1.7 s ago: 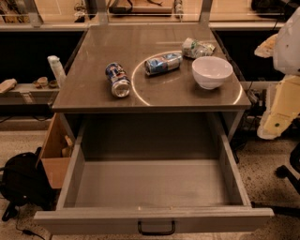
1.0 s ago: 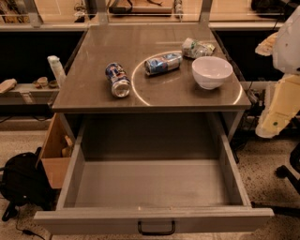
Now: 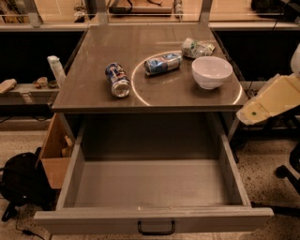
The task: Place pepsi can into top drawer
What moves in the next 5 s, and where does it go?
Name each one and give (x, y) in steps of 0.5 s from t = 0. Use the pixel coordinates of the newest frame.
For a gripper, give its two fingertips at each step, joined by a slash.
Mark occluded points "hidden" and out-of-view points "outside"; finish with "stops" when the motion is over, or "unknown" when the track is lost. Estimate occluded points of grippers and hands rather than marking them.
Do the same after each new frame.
robot gripper with yellow fingers: (241, 118)/(298, 59) (238, 110)/(298, 57) (236, 101)/(298, 55) (227, 96)/(297, 53) (205, 97)/(287, 53) (173, 96)/(250, 54) (148, 95)/(216, 58) (135, 93)/(195, 59) (138, 86)/(199, 53) (138, 76)/(198, 46) (122, 72)/(180, 47)

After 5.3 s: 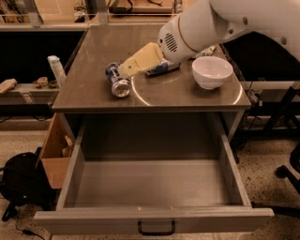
robot gripper with yellow fingers: (120, 72)/(177, 47) (116, 70)/(171, 47) (114, 69)/(168, 48) (112, 70)/(165, 50) (110, 71)/(160, 53) (105, 74)/(154, 57) (98, 76)/(145, 61) (97, 80)/(143, 65) (95, 83)/(140, 68) (95, 86)/(138, 71) (98, 88)/(137, 73)

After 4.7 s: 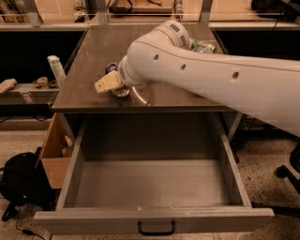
dark blue Pepsi can: (118, 80) (118, 80) (118, 79) (119, 78) (120, 77) (120, 76) (122, 71) (126, 67) (131, 73) (137, 83) (143, 93)
robot gripper with yellow fingers: (97, 88)/(138, 73) (99, 88)/(136, 73) (104, 87)/(134, 74) (109, 86)/(132, 74) (113, 84)/(130, 75) (114, 83)/(131, 74) (116, 78)/(134, 68) (121, 75)/(139, 63) (127, 83)/(146, 70) (133, 96)/(154, 81) (139, 108)/(161, 92)

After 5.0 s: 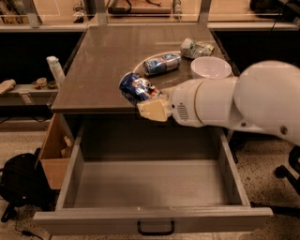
dark blue Pepsi can: (143, 93) (148, 100) (154, 108) (159, 117) (162, 128) (165, 137) (167, 146) (168, 148) (170, 155) (172, 161) (172, 162)
robot gripper with yellow fingers: (139, 108)/(161, 92) (144, 115)/(166, 100) (148, 122)/(170, 109) (153, 131)/(174, 119) (156, 142)/(177, 130) (158, 151)/(179, 140) (160, 159)/(181, 149) (161, 161)/(181, 151) (163, 167)/(183, 158) (164, 172)/(184, 164) (165, 173)/(185, 166)

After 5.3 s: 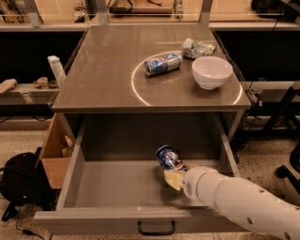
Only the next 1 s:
dark blue Pepsi can: (172, 163) (172, 165) (172, 170)
robot gripper with yellow fingers: (165, 173)/(185, 166) (163, 174)/(188, 166) (159, 176)/(195, 165)

